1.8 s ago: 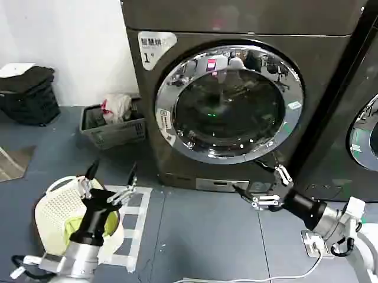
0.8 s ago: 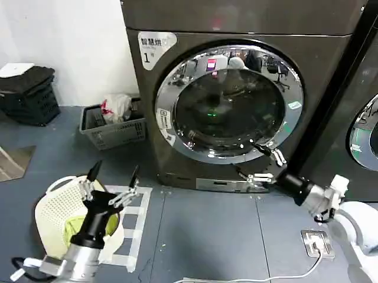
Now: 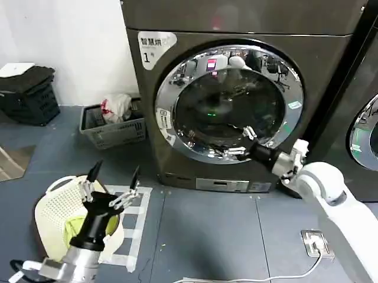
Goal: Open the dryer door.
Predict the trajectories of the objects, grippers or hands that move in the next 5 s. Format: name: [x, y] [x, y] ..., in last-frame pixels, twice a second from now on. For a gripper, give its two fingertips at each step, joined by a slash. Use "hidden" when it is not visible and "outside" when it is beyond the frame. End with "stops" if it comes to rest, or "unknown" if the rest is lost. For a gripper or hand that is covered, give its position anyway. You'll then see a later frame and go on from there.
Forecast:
round chrome-rimmed glass dryer door: [229, 104] [229, 104] [229, 104] [229, 104] [229, 104] [229, 104] [228, 105] [228, 106] [229, 109] [229, 116] [231, 124]
left gripper: [102, 160]/[139, 166] [101, 161]/[139, 166] [101, 161]/[139, 165] [102, 160]/[140, 166] [102, 161]/[140, 166] [102, 161]/[140, 167] [102, 161]/[139, 167] [102, 158]/[139, 164] [104, 154]/[139, 160] [104, 139]/[136, 146] [114, 123]/[140, 135]
right gripper: [209, 145]/[228, 124] [196, 137]/[215, 118] [184, 131]/[203, 114] [174, 130]/[192, 114] [167, 130]/[185, 114] [161, 129]/[179, 113] [154, 131]/[171, 114] [153, 140]/[170, 121] [158, 153]/[172, 129] [166, 172]/[177, 143] [176, 192]/[183, 158]

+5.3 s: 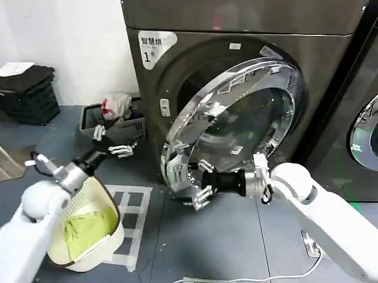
round chrome-rimmed glass dryer door: [232, 128] [238, 136] [244, 143] [250, 148] [263, 157] [286, 166] [316, 171] [346, 177] [356, 172] [361, 164] [366, 156]
left gripper: [120, 118]/[144, 134] [157, 125]/[172, 149] [192, 133]/[200, 162] [216, 139]/[222, 171] [235, 143]/[240, 178] [257, 146]/[263, 182] [283, 146]/[289, 183] [308, 147]/[315, 183] [318, 146]/[325, 182] [324, 145]/[330, 180] [329, 143]/[336, 178]
right gripper: [181, 203]/[187, 166] [192, 218]/[202, 180] [209, 224]/[225, 189] [234, 209]/[258, 182] outside outside outside outside outside outside outside

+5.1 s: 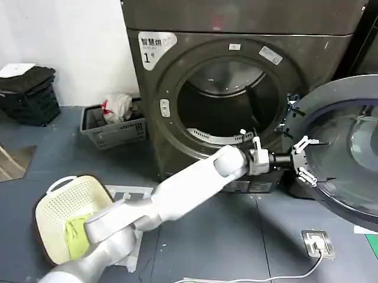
left gripper: [330, 143]/[337, 178] [303, 146]/[315, 181] [253, 137]/[270, 167] [175, 132]/[197, 150] [128, 140]/[152, 150] [93, 158]/[120, 157] [78, 182]/[104, 170] [64, 192]/[89, 178] [50, 204]/[77, 189] [45, 211]/[71, 195] [45, 212]/[71, 196]

